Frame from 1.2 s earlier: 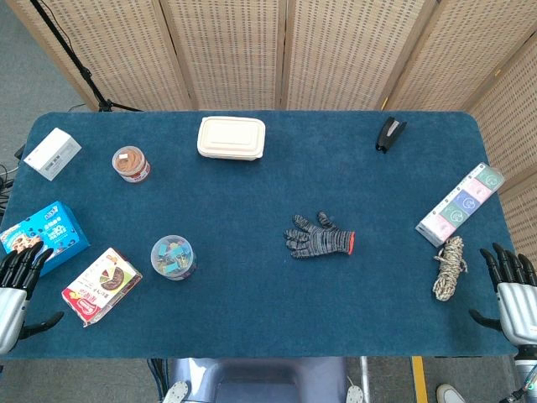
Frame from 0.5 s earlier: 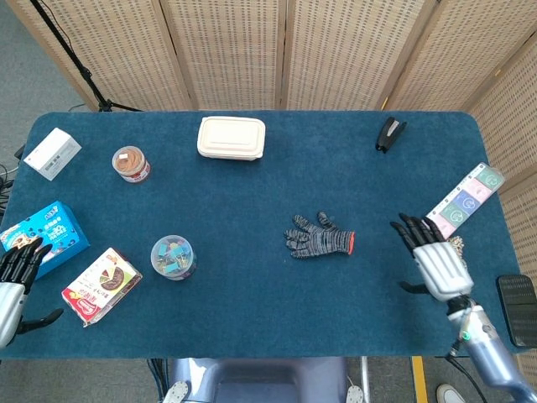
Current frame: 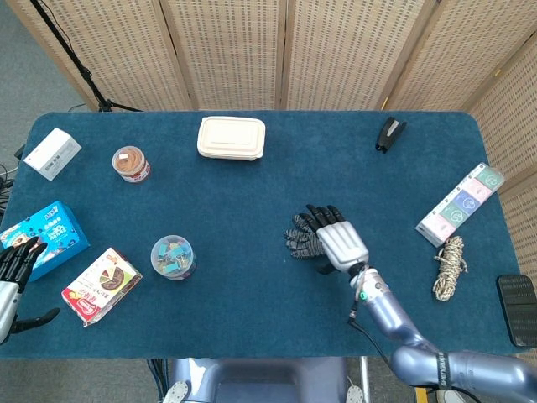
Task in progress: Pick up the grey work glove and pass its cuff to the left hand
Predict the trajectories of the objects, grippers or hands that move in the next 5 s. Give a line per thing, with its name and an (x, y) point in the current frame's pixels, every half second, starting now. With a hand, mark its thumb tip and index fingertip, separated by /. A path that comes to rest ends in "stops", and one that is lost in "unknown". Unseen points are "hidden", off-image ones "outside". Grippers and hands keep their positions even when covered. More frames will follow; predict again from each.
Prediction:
grey work glove: (320, 238) (320, 238) (320, 238) (322, 235) (317, 233) (308, 226) (298, 218) (342, 220) (363, 219) stops
left robot hand: (59, 309)/(46, 243) (56, 307)/(43, 241) (58, 308)/(45, 242) (62, 311)/(51, 244) (62, 311)/(51, 244) (61, 311)/(50, 245) (60, 312)/(50, 245) (65, 313)/(56, 246) (67, 314)/(60, 247) stops
right robot hand: (318, 270)/(300, 214) (297, 260)/(280, 216) (300, 254)/(290, 219) (301, 245)/(295, 221) (299, 238)/(292, 221) (298, 233)/(292, 211) (298, 228)/(293, 198) (348, 230)/(345, 198) (376, 231)/(370, 192) (383, 240)/(368, 193) (369, 242)/(349, 198)

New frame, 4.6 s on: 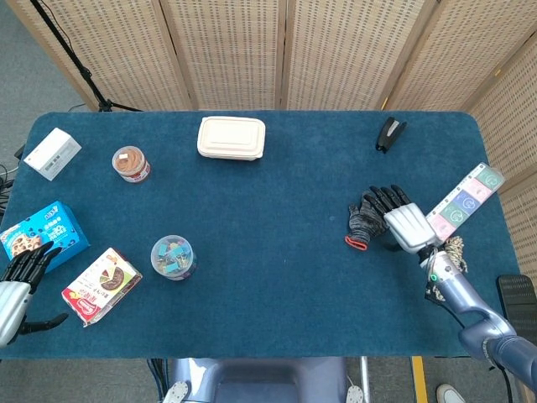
grey work glove: (368, 220) (368, 220) (360, 225) (364, 222) (364, 222) (360, 220) (354, 221) (331, 224) (310, 226) (300, 228) (292, 233)
left robot hand: (68, 315)/(61, 248) (69, 315)/(64, 249) (70, 315)/(65, 248) (70, 315)/(65, 248) (70, 315)/(66, 248) (70, 314)/(66, 247) (81, 311)/(83, 245) (131, 308)/(154, 247) (180, 305)/(216, 249) (206, 300)/(243, 244) (219, 300)/(255, 242)
right robot hand: (383, 243)/(365, 196) (366, 242)/(345, 198) (346, 230)/(331, 184) (361, 230)/(344, 186) (365, 233)/(356, 196) (363, 231)/(359, 205) (358, 231)/(353, 208) (335, 235)/(332, 211) (314, 238)/(313, 213) (303, 241)/(303, 215) (294, 246)/(295, 219)

